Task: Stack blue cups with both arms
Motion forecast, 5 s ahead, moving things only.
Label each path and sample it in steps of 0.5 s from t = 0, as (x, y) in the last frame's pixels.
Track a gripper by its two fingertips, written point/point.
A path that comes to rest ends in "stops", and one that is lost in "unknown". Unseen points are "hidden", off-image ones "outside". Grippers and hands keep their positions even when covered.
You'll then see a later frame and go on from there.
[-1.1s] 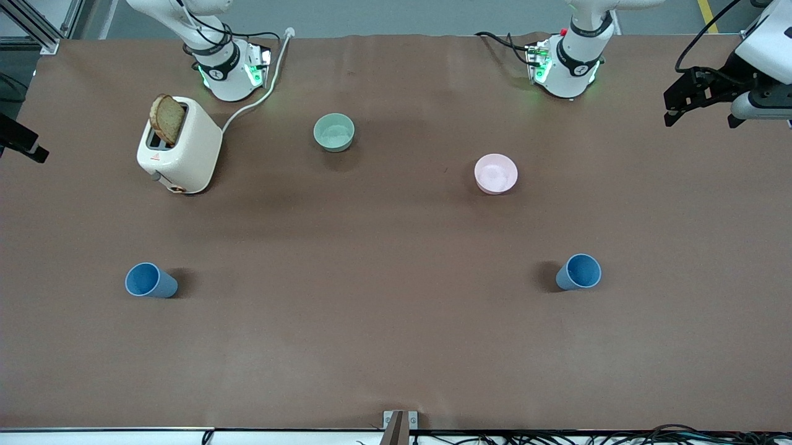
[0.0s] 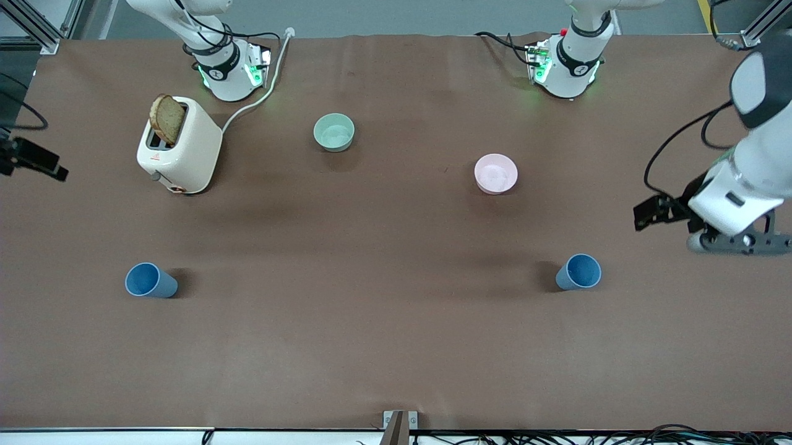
blue cup: (151, 281) (151, 281) (150, 282) (149, 284) (148, 287) (146, 290) (175, 289) (229, 283) (260, 276) (331, 250) (389, 231)
blue cup: (578, 272) (578, 272) (575, 272) (567, 274) (559, 275) (507, 259) (444, 245) (403, 244) stops
robot's left gripper: (639, 228)/(688, 229) (611, 264)/(653, 265) (588, 268)/(623, 269) (585, 270)/(600, 271) (589, 277)/(591, 277) (528, 259)/(530, 259) (444, 235)/(446, 235) (413, 236)/(416, 235) (403, 241)/(423, 237) (469, 262)/(510, 259) (578, 227)/(631, 228)
robot's right gripper: (16, 173)/(65, 178) (75, 263)/(115, 264) (94, 281)/(131, 279) (113, 284)/(143, 283) (133, 285)/(136, 285) (125, 292)/(127, 292) (150, 291)/(152, 290) (212, 283)/(214, 284) (239, 278)/(240, 278) (314, 253)/(316, 253) (384, 235)/(386, 235)

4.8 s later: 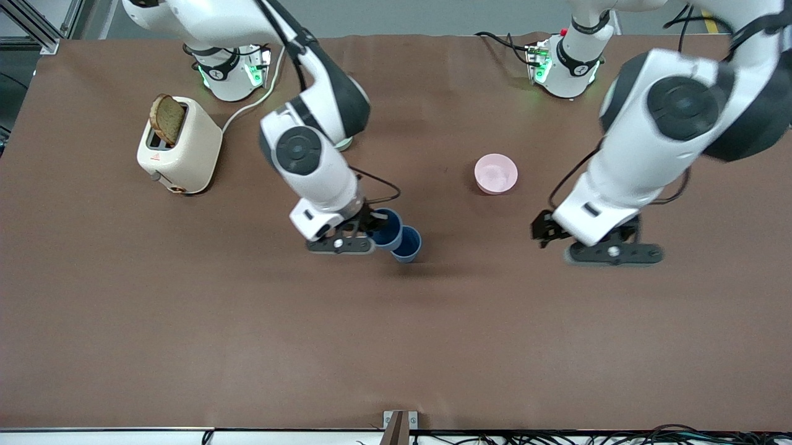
blue cup: (385, 229) (397, 234) (402, 234) (401, 226) (404, 225) (406, 224) (406, 226) (403, 232) (405, 241) stops
robot's left gripper: (545, 243)/(595, 244) (617, 189)/(674, 192) (641, 157)/(697, 161) (644, 139)/(698, 142) (647, 144)/(702, 146) (645, 151)/(699, 153) (647, 151)/(701, 153) (645, 154)/(700, 156) stops
robot's right gripper: (369, 232)/(370, 232) (380, 241)/(382, 242) (383, 237)/(385, 237) (384, 229)/(386, 229) (384, 229)/(386, 229) (390, 227)/(392, 227) (390, 227)/(392, 227) (385, 233)/(387, 233) (380, 238)/(398, 237) (276, 258)/(317, 265) (123, 234)/(168, 250)

